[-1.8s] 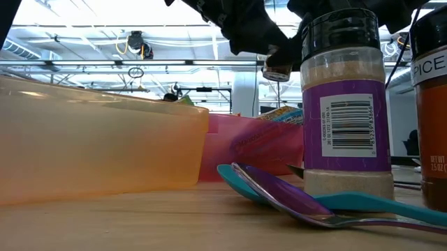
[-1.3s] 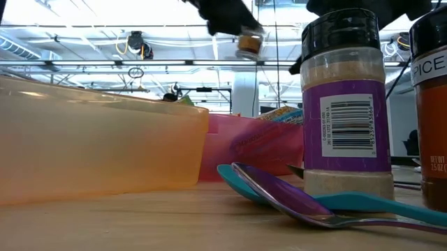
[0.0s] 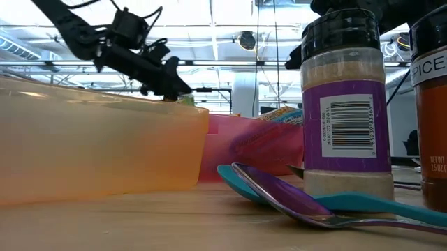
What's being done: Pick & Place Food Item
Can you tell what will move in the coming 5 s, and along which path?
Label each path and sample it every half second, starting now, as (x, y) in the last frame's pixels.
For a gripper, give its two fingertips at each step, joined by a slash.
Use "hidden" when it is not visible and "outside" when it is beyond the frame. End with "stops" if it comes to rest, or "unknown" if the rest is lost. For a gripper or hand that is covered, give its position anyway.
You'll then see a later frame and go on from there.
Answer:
robot's left gripper: (186, 93)/(192, 90) (183, 103)/(190, 101) (183, 107)/(190, 105) (180, 102)/(187, 100) (177, 105)/(184, 103) (178, 103)/(185, 101) (178, 104)/(185, 102) (180, 109)/(187, 107) (175, 112)/(191, 108) (178, 107)/(191, 103) (173, 57)/(181, 46)
robot's right gripper: (290, 64)/(286, 73) (290, 63)/(286, 72) (290, 63)/(286, 72) (290, 63)/(286, 72) (289, 62)/(285, 70) (289, 61)/(285, 69) (289, 61)/(285, 69) (288, 60)/(284, 69) (288, 59)/(284, 68) (288, 58)/(284, 68) (286, 36)/(280, 49)

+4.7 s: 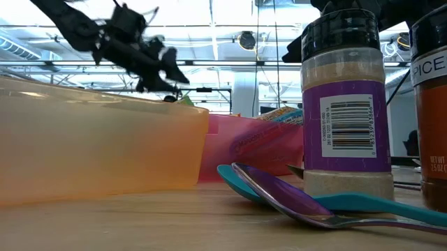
robot's left gripper: (179, 90)/(191, 83) (171, 45)/(178, 33) (174, 44)/(180, 30) (174, 44)/(180, 29) (174, 44)/(180, 30) (173, 47)/(179, 33) (171, 53)/(179, 37) stops
robot's right gripper: (287, 57)/(283, 66) (284, 15)/(277, 34) outside outside/(315, 7) outside/(315, 7) outside outside/(428, 98) outside/(441, 171) outside/(439, 198) outside/(435, 208) outside

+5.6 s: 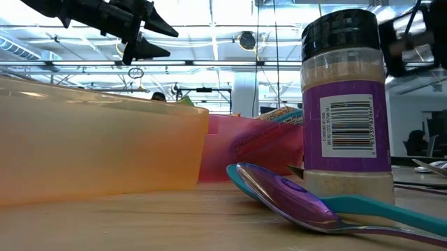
red-orange spice bottle: hidden hidden (262, 67) (254, 58) (241, 44) (228, 29) (163, 74) hidden hidden hidden hidden
robot's left gripper: (171, 54)/(179, 35) (195, 54)/(200, 34) (243, 32)/(245, 10) (257, 47)/(263, 29) (264, 49)/(271, 32) (239, 27)/(243, 15) (156, 57)/(164, 53) (128, 100)/(138, 97) (115, 113)/(126, 111) (112, 107)/(124, 105) (111, 123)/(124, 122)
robot's right gripper: outside (308, 23)/(296, 37) (259, 86)/(258, 92) (256, 84)/(255, 90) (256, 83)/(255, 89) (257, 67)/(256, 78) (273, 56)/(270, 70) (272, 54)/(269, 68) (272, 55)/(269, 68) stops

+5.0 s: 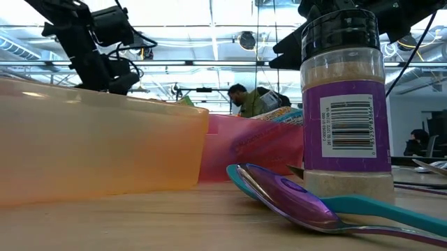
purple-label spice bottle: (346, 114) (346, 114) (346, 114) (346, 114) (346, 114) (350, 112) (318, 10) (274, 55) (259, 72) (257, 69) (253, 63)
robot's left gripper: (111, 123)/(124, 122) (112, 115)/(131, 112) (145, 60)/(156, 48) (155, 40)/(164, 21) (154, 41)/(164, 20) (154, 41)/(164, 20) (160, 35)/(166, 9) (211, 36)/(215, 11) (254, 50)/(259, 29) (256, 53)/(260, 33) (261, 56)/(266, 38)
robot's right gripper: (273, 57)/(270, 71) (283, 66)/(278, 80) (348, 84)/(320, 105) (430, 70)/(355, 105) (433, 201)/(310, 187) (366, 188)/(308, 183) (316, 50)/(294, 65) (255, 82)/(255, 90) (254, 97)/(254, 103) (253, 96)/(253, 101) (252, 92)/(252, 99)

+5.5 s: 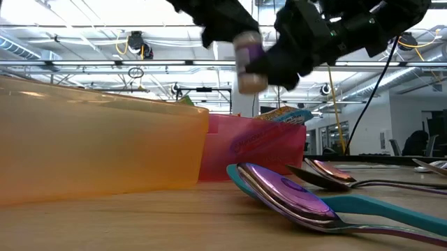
purple-label spice bottle: (249, 57) (188, 49) (153, 76) hidden hidden hidden hidden hidden hidden hidden hidden
metal spoon with green handle: (398, 167) (398, 167) (398, 167) (398, 167) (398, 167) (398, 167) hidden hidden hidden hidden (374, 167)
robot's left gripper: (251, 42)/(255, 28) (187, 27)/(193, 21) (144, 84)/(153, 80) (138, 112)/(147, 109) (139, 119)/(155, 115) (144, 100)/(158, 90) (152, 65)/(162, 46) stops
robot's right gripper: (249, 83)/(249, 94) (255, 76)/(253, 89) (255, 75)/(253, 88) (254, 73)/(252, 87) (255, 77)/(254, 90) (269, 51)/(263, 72) (380, 126)/(383, 133) (432, 169)/outside (388, 168)/(401, 173) (369, 145)/(376, 154) (397, 165)/(409, 169)

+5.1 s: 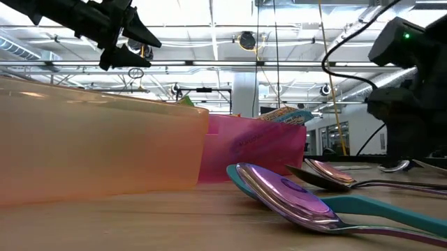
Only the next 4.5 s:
metal spoon with green handle: (374, 167) (341, 136) (308, 104) (283, 78) (275, 63) (273, 59) (265, 57) (262, 56) (262, 56) (259, 54)
blue snack bar packet: (271, 132) (261, 130) (251, 127) (237, 121) (242, 123) (264, 136) stops
robot's left gripper: (153, 64)/(162, 46) (153, 64)/(162, 46) (155, 60)/(164, 40) (174, 56)/(184, 36) (212, 55)/(218, 28) (256, 49)/(267, 22) (271, 44)/(284, 18) (275, 35)/(285, 16) (279, 28)/(280, 25) (277, 32)/(284, 17)
robot's right gripper: (390, 168)/(402, 174) (389, 174)/(394, 177) (342, 114)/(342, 114) (300, 54)/(300, 54) (294, 51)/(294, 51) (298, 32)/(298, 32) (287, 35)/(287, 35) stops

